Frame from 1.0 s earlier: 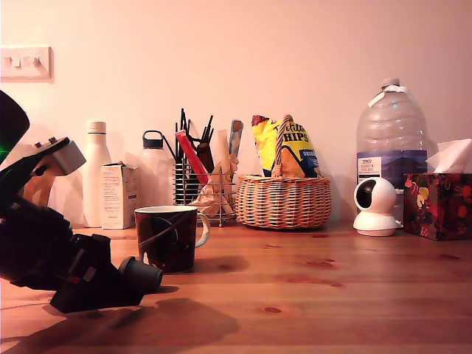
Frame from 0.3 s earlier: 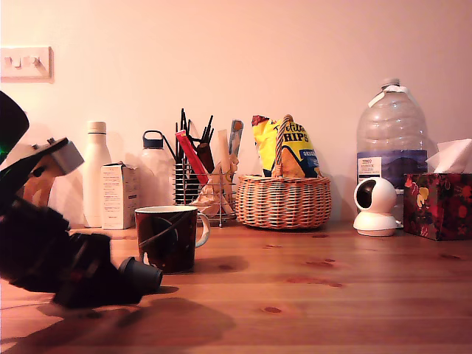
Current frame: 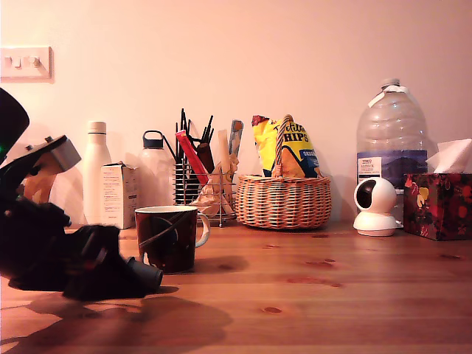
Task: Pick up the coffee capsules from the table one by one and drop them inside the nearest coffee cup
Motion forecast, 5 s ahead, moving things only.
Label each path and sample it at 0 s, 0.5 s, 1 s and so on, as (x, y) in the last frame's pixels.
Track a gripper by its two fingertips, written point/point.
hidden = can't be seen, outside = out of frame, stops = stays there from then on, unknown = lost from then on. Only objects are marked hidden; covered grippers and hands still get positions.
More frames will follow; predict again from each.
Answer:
dark coffee capsule: (140, 276) (139, 277) (139, 279) (138, 278) (138, 277) (136, 277) (136, 276) (132, 236) (141, 209) (151, 182) (160, 156)
gripper: (103, 289)/(146, 291) (104, 281)/(152, 276) (115, 272)/(166, 262) (116, 278)/(172, 267) (111, 283)/(171, 275) (122, 284)/(161, 279) (127, 283)/(160, 279) (124, 235)/(156, 232) (121, 196)/(151, 192) (129, 169)/(159, 165) (153, 161)/(180, 157)

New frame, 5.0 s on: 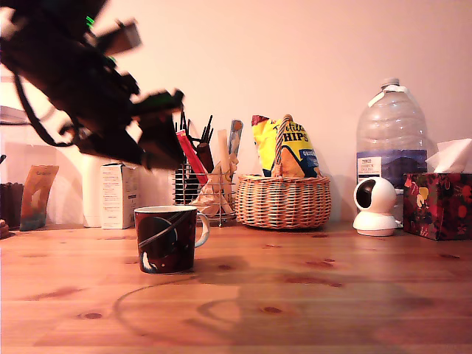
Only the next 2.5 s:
dark coffee capsule: (160, 156) (160, 166) (159, 177) (159, 186) hidden hidden
gripper: (153, 161)/(180, 157) (157, 179)/(183, 175) (151, 195)/(178, 190) (151, 195)/(178, 190) (143, 195)/(187, 187) (135, 143)/(153, 139)

